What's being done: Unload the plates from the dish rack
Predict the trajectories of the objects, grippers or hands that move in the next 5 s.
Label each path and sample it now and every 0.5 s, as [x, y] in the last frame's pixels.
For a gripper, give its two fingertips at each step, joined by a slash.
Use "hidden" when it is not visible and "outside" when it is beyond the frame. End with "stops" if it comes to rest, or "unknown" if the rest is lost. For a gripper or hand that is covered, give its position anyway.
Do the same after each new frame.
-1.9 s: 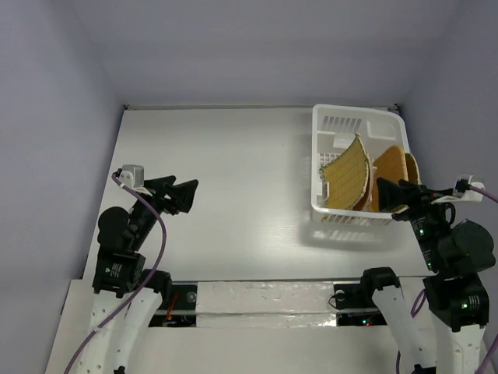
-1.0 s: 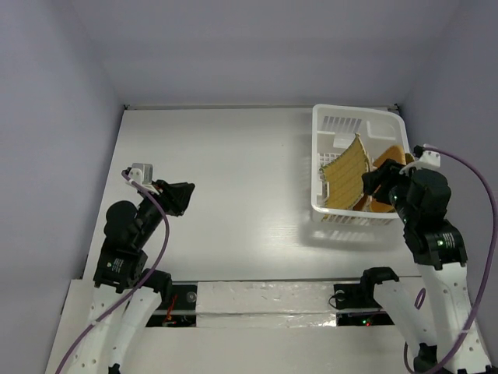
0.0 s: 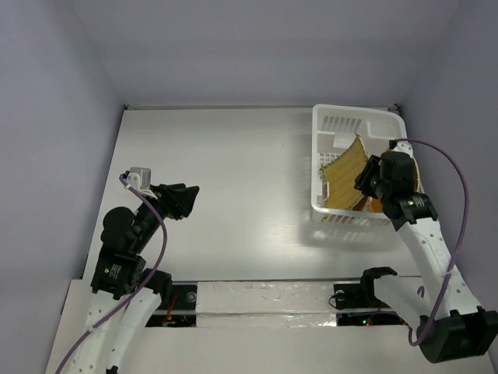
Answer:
square green-edged bamboo plate: [346, 176] [347, 170] [353, 153] [285, 143] [231, 166] [223, 177] [224, 184] stops
right gripper: [355, 184]/[362, 191] [358, 181]/[363, 186] [368, 171]/[370, 175] [307, 149]/[311, 154] [251, 164]/[254, 168] [241, 178]/[248, 182] [242, 189]/[254, 194] [268, 180]/[275, 188] [324, 188]/[333, 194] [347, 188]/[360, 191] [348, 185]/[363, 186]

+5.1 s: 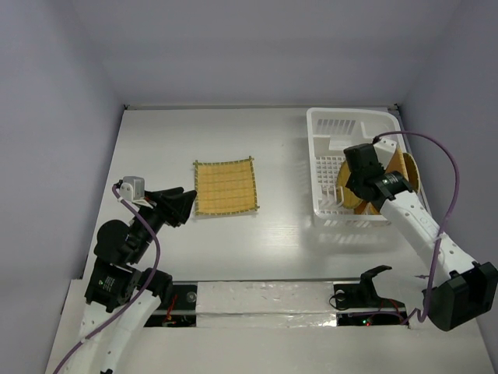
round green-edged bamboo plate: [353, 181] [353, 181] [353, 181] [353, 181] [352, 178] [356, 175] [347, 142] [231, 168] [219, 182] [222, 188] [223, 189]
left gripper: [183, 188]/[196, 191] [184, 189]/[197, 193] [184, 190]/[197, 194] [184, 191]/[198, 195] [183, 191]/[197, 195] [183, 191]/[196, 195] [184, 191]/[195, 195] [181, 189]/[185, 192] stops
right gripper: [347, 184]/[363, 185] [346, 184]/[362, 184] [345, 183]/[361, 183] [350, 180]/[359, 181] [351, 176]/[356, 177] [354, 175]/[359, 176] [359, 164]/[361, 168] [248, 171]/[251, 175] [234, 185]/[237, 187] [235, 189]/[242, 193] [262, 178]/[265, 183]

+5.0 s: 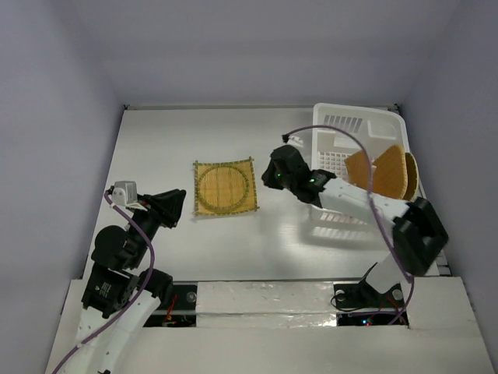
fan-shaped orange wicker plate: [360, 179] [360, 179] [359, 179] [361, 174] [375, 150] [287, 152] [228, 162] [218, 176] [220, 183] stops
right gripper: [262, 178]/[265, 183] [345, 168]/[354, 173] [350, 169]/[360, 172] [352, 167]/[357, 169] [372, 154]/[376, 157] [301, 155]/[305, 158] [249, 165]/[253, 168] [237, 179]/[241, 181] [237, 186]/[243, 190] [236, 185]/[251, 193] [260, 188]/[268, 194]

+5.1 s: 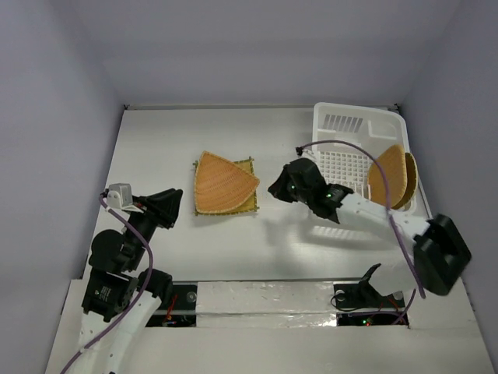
rounded square orange wicker plate: [387, 178] [387, 178] [387, 178] [387, 177] [388, 168] [376, 150] [268, 161] [223, 171] [220, 178] [223, 183] [226, 184]
right gripper: [268, 189]/[273, 194] [362, 166]/[372, 172] [383, 167]/[396, 171] [382, 165]/[393, 169] [389, 160]/[394, 162] [384, 146]/[387, 149] [284, 153]/[287, 156] [242, 163]/[245, 166] [237, 170]/[241, 173] [235, 170]/[246, 174] [244, 165]/[256, 169]

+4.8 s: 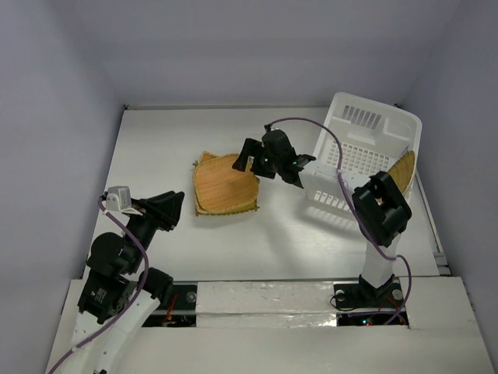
white plastic dish rack: [364, 154] [364, 154] [364, 154] [364, 154] [365, 154] [372, 151] stops
oblong green-edged bamboo plate: [397, 178] [397, 178] [397, 178] [397, 178] [397, 176] [400, 174] [395, 143] [319, 150] [225, 169] [221, 175] [223, 178]
right gripper: [233, 167]/[251, 171] [257, 162]/[262, 166] [360, 153]/[370, 163] [387, 162]/[400, 167] [391, 166]/[399, 168] [392, 164]/[397, 166] [387, 144]/[392, 146] [325, 151]/[329, 154] [248, 166]/[251, 170] [243, 171]/[247, 175] [240, 175]/[258, 180]

